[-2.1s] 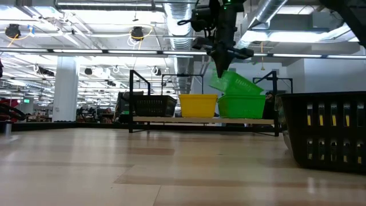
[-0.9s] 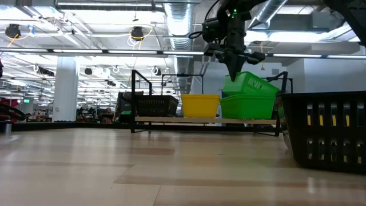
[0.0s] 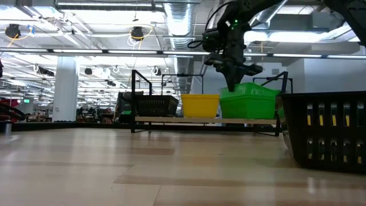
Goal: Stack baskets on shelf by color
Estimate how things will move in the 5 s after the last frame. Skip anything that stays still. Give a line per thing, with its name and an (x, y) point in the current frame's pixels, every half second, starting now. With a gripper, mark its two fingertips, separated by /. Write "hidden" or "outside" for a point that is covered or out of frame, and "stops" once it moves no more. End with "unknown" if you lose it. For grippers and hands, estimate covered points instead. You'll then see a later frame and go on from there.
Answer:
robot's right gripper: (231, 92)/(234, 92) (222, 86)/(232, 88) (204, 31)/(212, 39) outside (233, 0)/(236, 17) outside/(365, 30) outside (346, 83)/outside (364, 95)/outside (355, 132)/outside (362, 141)/(365, 141)

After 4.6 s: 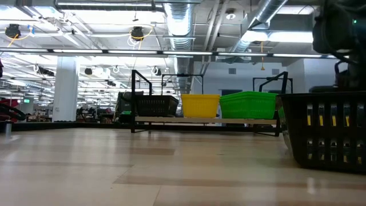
yellow plastic basket: (341, 132) hidden hidden hidden (206, 39) (201, 53) (201, 69) (199, 78) (198, 81) (198, 84) (203, 85)
robot's right gripper: (356, 137)/outside (354, 135)/(355, 135) outside outside (219, 48)/(219, 48) (210, 61)/(210, 61) (216, 73)/(216, 73) (206, 93)/(206, 93) (211, 90)/(212, 90) (214, 89)/(214, 89) (221, 92)/(221, 92)

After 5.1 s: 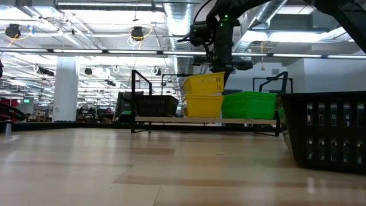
yellow plastic basket: (204, 85) (201, 86) (200, 88) (202, 100) (203, 103) stops
robot's right gripper: (221, 91)/(221, 91) (216, 93)/(216, 93) (215, 93)/(218, 93) (213, 93)/(222, 93) (215, 93)/(223, 94) (232, 78)/(233, 78) (231, 85)/(242, 84) (246, 99)/(257, 96) (239, 103)/(241, 103) (230, 105)/(231, 105) (227, 105)/(231, 105)

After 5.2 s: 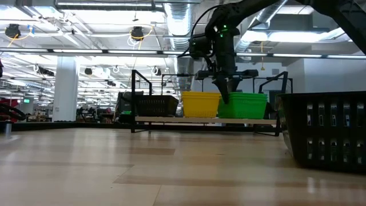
black plastic basket: (332, 131) (332, 131) (332, 131) (332, 131) (332, 131) (332, 131) (326, 131) (324, 130) (327, 130) (330, 130) (297, 103)
robot's right gripper: (228, 104)/(232, 103) (212, 80)/(216, 80) (217, 64)/(221, 65) (269, 11)/(271, 16) (308, 23)/(309, 27) (333, 88)/(332, 83) (314, 118)/(313, 112) (294, 90)/(296, 86) (313, 130)/(312, 121) (329, 136)/(326, 129) (278, 91)/(278, 90)

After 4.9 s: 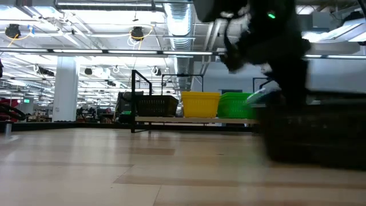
black plastic basket: (317, 129) (214, 2) (209, 7) (203, 13) (203, 14) (203, 19) (194, 15) (184, 10) (180, 7) hidden hidden
robot's left gripper: outside (128, 11)/(128, 11) outside outside (175, 6)/(179, 5) outside (172, 6)/(176, 5) (173, 12)/(174, 12) (172, 12)/(172, 12) (161, 12)/(161, 12) outside
robot's right gripper: (296, 114)/(296, 114) outside (234, 16)/(234, 16) (222, 11)/(223, 11) (219, 8)/(219, 8) (222, 18)/(222, 18) (208, 11)/(208, 11) (207, 8)/(207, 9) outside outside outside

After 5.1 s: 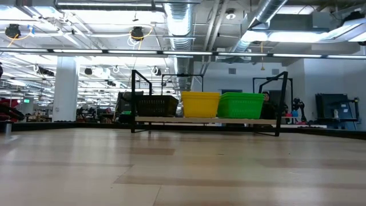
black plastic basket: hidden (90, 2) (86, 2) (82, 1) (82, 1) (82, 1) (82, 1) (82, 1) (83, 1) stops
robot's right gripper: outside/(210, 0) (169, 26)/(169, 26) (145, 46)/(145, 46) (149, 55)/(149, 55) (155, 81)/(155, 81) (163, 91)/(163, 91) (170, 94)/(170, 94) (177, 97)/(177, 97) (170, 61)/(170, 61) (170, 55)/(170, 55) (166, 83)/(166, 83)

